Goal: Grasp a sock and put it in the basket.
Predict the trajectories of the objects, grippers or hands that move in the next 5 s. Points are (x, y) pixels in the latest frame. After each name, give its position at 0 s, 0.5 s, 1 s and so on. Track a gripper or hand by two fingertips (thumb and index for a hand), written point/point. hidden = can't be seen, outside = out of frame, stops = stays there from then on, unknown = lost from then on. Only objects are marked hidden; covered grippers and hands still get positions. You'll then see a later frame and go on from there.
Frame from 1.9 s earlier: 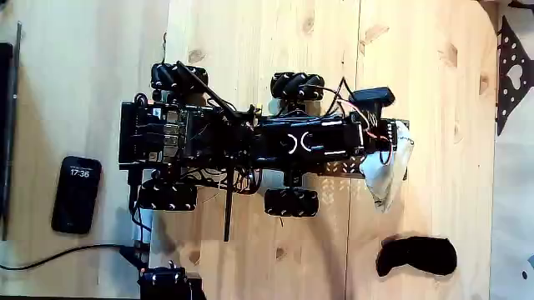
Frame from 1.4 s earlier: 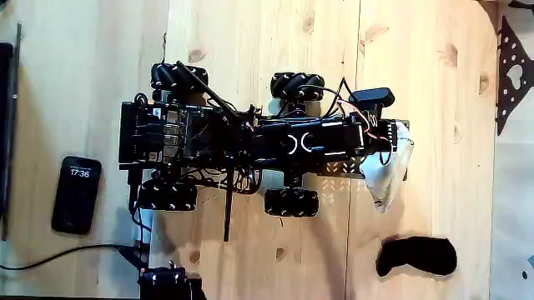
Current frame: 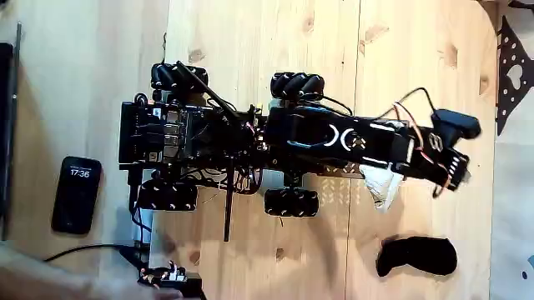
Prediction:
black sock: (416, 254) (416, 254) (416, 254) (416, 254) (416, 254) (416, 254) (416, 254) (415, 254) (412, 247) (452, 212) (491, 176)
gripper: (479, 185)/(478, 184) (500, 250)/(499, 249) (504, 246)/(503, 245) (477, 241)/(457, 227) (448, 264)/(427, 248) (419, 258)/(401, 241) (431, 261)/(412, 246) (414, 255)/(395, 240) (415, 246)/(414, 246) (503, 220)/(502, 219) (514, 177)/(512, 176)

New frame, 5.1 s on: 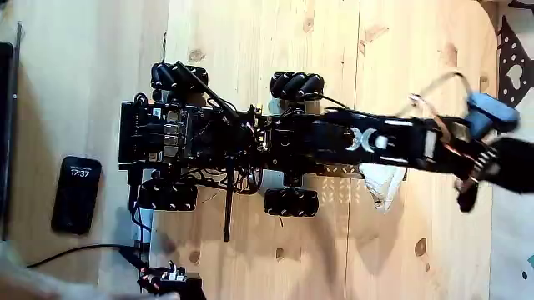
black sock: (499, 169) (443, 142) (411, 150) (396, 151) (388, 152) (389, 154) (392, 155) stops
human hand: (154, 298)/(178, 296) (164, 298)/(189, 297) (169, 298)/(199, 295) (170, 298)/(199, 293) (166, 298)/(194, 293) (166, 297)/(196, 287) (167, 295)/(199, 280) (164, 295)/(198, 276) (161, 297)/(189, 276) (164, 296)/(180, 272) outside
gripper: (505, 163)/(504, 162) (438, 144)/(437, 143) (400, 150)/(399, 150) (384, 154)/(383, 154) (369, 159)/(338, 152) (390, 156)/(353, 152) (396, 152)/(363, 146) (390, 152)/(356, 150) (389, 162)/(356, 156) (389, 162)/(356, 157) (390, 156)/(356, 153)

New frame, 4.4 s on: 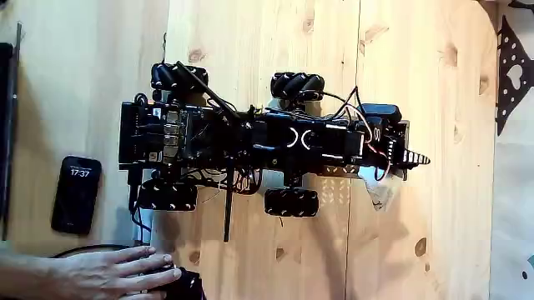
human hand: (164, 296)/(180, 272) outside outside outside outside outside (49, 202)/(102, 195) outside outside outside outside

